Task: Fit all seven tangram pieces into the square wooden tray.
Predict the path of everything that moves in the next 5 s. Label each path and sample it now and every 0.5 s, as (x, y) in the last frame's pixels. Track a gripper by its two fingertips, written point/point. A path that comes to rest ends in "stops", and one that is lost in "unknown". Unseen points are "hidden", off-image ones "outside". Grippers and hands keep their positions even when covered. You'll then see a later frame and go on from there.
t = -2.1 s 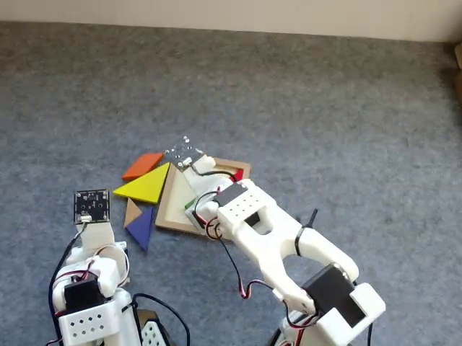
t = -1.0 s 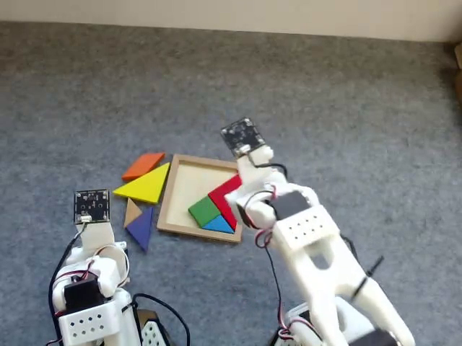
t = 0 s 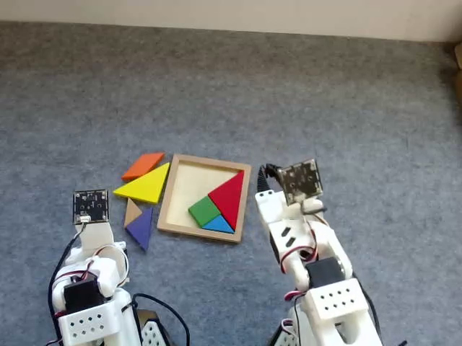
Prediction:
left gripper: (109, 260)/(103, 261) (109, 260)/(103, 261) (109, 260)/(103, 261) (109, 260)/(103, 261) (109, 260)/(103, 261) (109, 260)/(103, 261) (109, 260)/(103, 261) (107, 257)/(100, 257) (108, 249)/(101, 248) (112, 240)/(105, 237) (125, 231)/(112, 222)
right gripper: (262, 167)/(268, 164) (277, 158)/(283, 157) (291, 150)/(297, 149) (311, 151)/(317, 151) (314, 192)/(320, 192) (305, 241)/(312, 241) (304, 258)/(310, 258) stops

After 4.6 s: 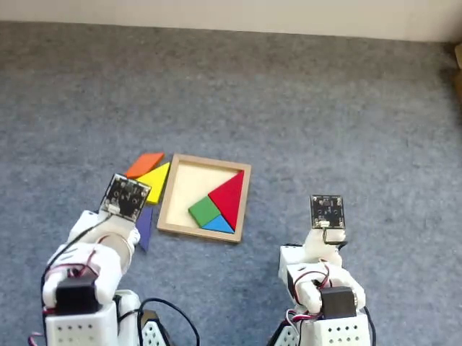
large yellow triangle: (147, 186) (147, 186) (147, 186) (146, 185) (145, 183) (144, 182) (143, 181) (103, 192) (54, 207) (24, 216) (24, 216)
left gripper: (113, 238)/(106, 235) (128, 229)/(113, 218) (144, 220)/(121, 202) (151, 212)/(125, 192) (155, 204)/(129, 184) (157, 200)/(131, 181) (157, 199)/(133, 180) (125, 196)/(99, 180) (85, 193)/(56, 179) (40, 201)/(8, 192) (39, 227)/(4, 221)

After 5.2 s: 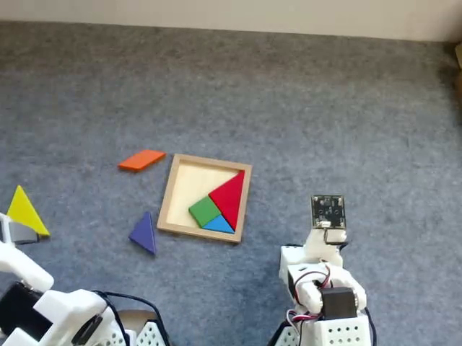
large yellow triangle: (24, 216) (25, 216) (25, 215) (23, 216) (22, 215) (21, 211) (22, 211) (31, 215) (44, 221) (45, 225) (50, 212)
left gripper: (38, 238)/(2, 232) (45, 227)/(7, 224) (45, 216)/(9, 215) (44, 218)/(8, 215) (36, 214)/(6, 211) (32, 207)/(5, 205) (35, 203)/(7, 201) (45, 204)/(14, 203) (56, 210)/(23, 206) (59, 227)/(27, 218) (61, 227)/(34, 210)

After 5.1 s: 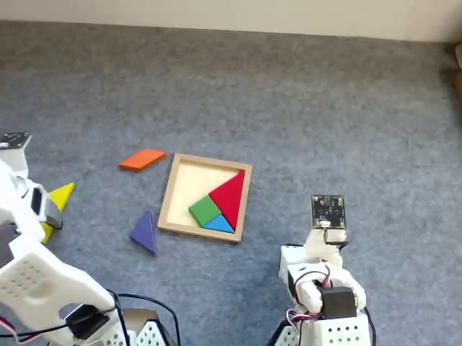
large yellow triangle: (52, 208) (59, 201) (66, 193) (71, 187) (71, 187) (71, 187) (71, 187) (71, 187) (71, 188) (71, 189) (80, 205)
left gripper: (61, 226)/(35, 207) (61, 218)/(33, 204) (61, 210)/(30, 201) (61, 206)/(28, 199) (62, 218)/(30, 204) (63, 219)/(37, 200) (66, 219)/(43, 199) (81, 217)/(56, 197) (86, 206)/(59, 192) (88, 193)/(59, 186) (91, 195)/(64, 187)

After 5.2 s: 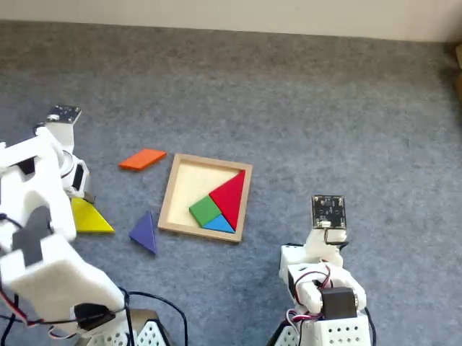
large yellow triangle: (85, 216) (85, 216) (85, 216) (86, 214) (91, 208) (94, 205) (94, 205) (102, 199) (117, 190) (121, 190) (121, 190)
left gripper: (92, 200)/(68, 190) (105, 215)/(69, 208) (110, 229)/(73, 219) (107, 233)/(74, 219) (100, 224)/(74, 210) (99, 213)/(73, 201) (88, 215)/(65, 197) (97, 216)/(75, 194) (124, 211)/(99, 191) (131, 193)/(103, 174) (120, 182)/(100, 159)

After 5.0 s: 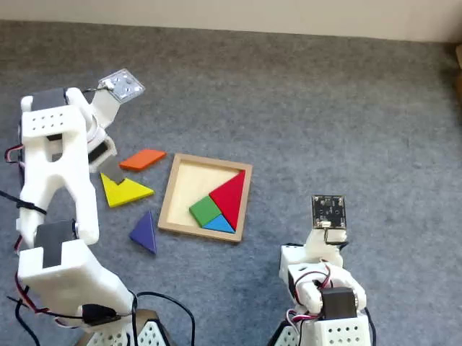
large yellow triangle: (121, 190) (121, 190) (121, 190) (122, 190) (123, 193) (122, 199) (122, 204) (122, 205) (122, 205) (123, 204) (121, 199)
orange parallelogram: (142, 160) (142, 160) (142, 160) (142, 160) (141, 158) (138, 155) (136, 151) stops
left gripper: (120, 182)/(100, 159) (111, 195)/(105, 167) (116, 197)/(108, 171) (123, 187)/(107, 167) (122, 182)/(101, 165) (114, 186)/(94, 168) (106, 190)/(86, 171) (109, 209)/(97, 186) (117, 224)/(109, 197) (127, 226)/(115, 197) (128, 221)/(115, 193)

